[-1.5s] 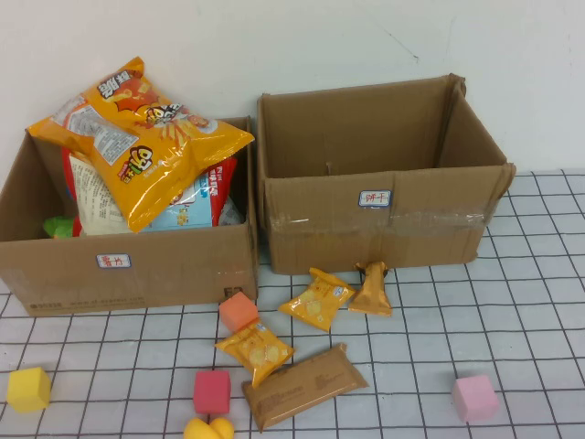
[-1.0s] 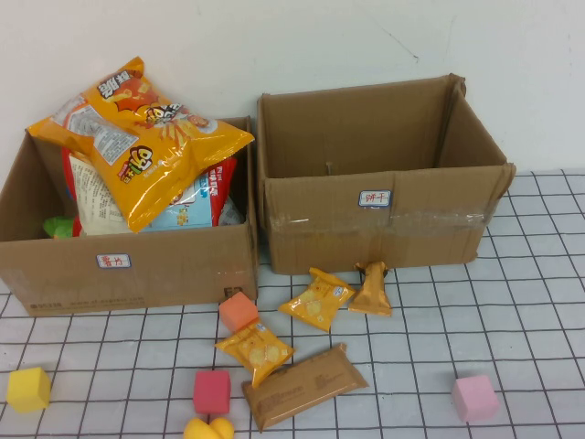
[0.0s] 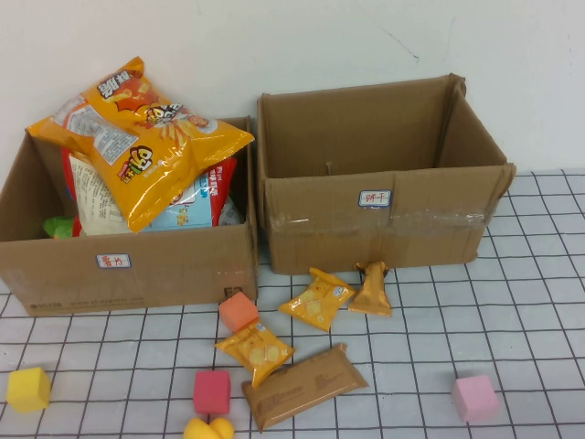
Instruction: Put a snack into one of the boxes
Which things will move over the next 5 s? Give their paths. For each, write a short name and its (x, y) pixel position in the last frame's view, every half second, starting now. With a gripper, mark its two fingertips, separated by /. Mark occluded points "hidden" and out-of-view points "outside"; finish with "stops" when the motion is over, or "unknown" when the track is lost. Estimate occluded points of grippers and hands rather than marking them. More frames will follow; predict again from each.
robot's right gripper: outside outside outside (502, 300)/(502, 300) (351, 326)/(351, 326) (269, 321)/(270, 320) (230, 345)/(264, 306) (242, 364)/(275, 325) (258, 362)/(277, 340) (206, 225)/(228, 199) (316, 115)/(341, 93)

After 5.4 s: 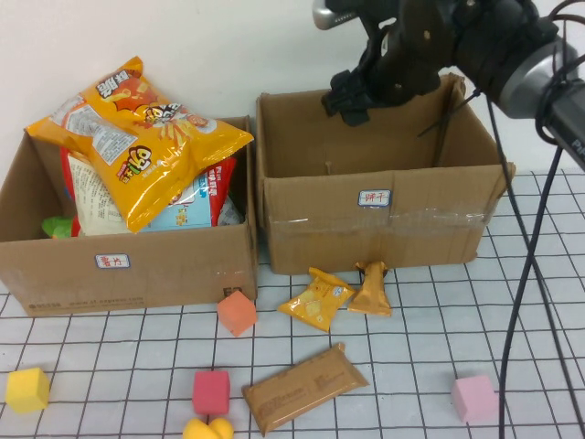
long brown snack packet: (304, 388) (304, 388) (304, 388) (304, 388) (304, 388) (305, 389) (305, 369) (305, 231) (336, 107) hidden hidden
robot's right gripper: (347, 112)/(390, 93) (306, 124)/(307, 123) (325, 267)/(325, 267) (335, 369)/(333, 365) (320, 399)/(297, 354) (316, 407)/(299, 363) (314, 407)/(303, 369) (279, 244)/(280, 200) (338, 113)/(356, 74) (310, 139)/(339, 107) (339, 69)/(341, 66)

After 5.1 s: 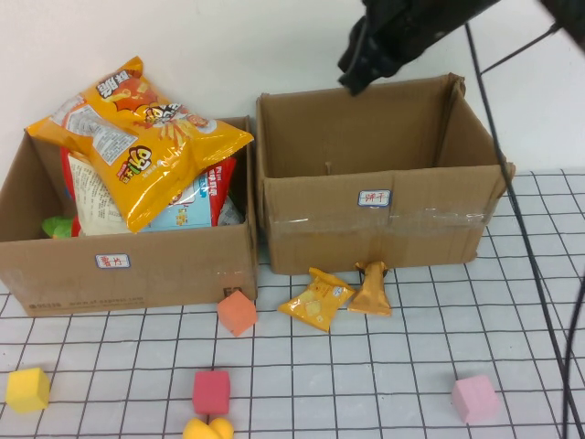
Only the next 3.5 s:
robot's right gripper: (350, 68)/(351, 68) (388, 25)/(388, 25) (402, 185)/(402, 185) (517, 227)/(517, 227) outside outside outside outside

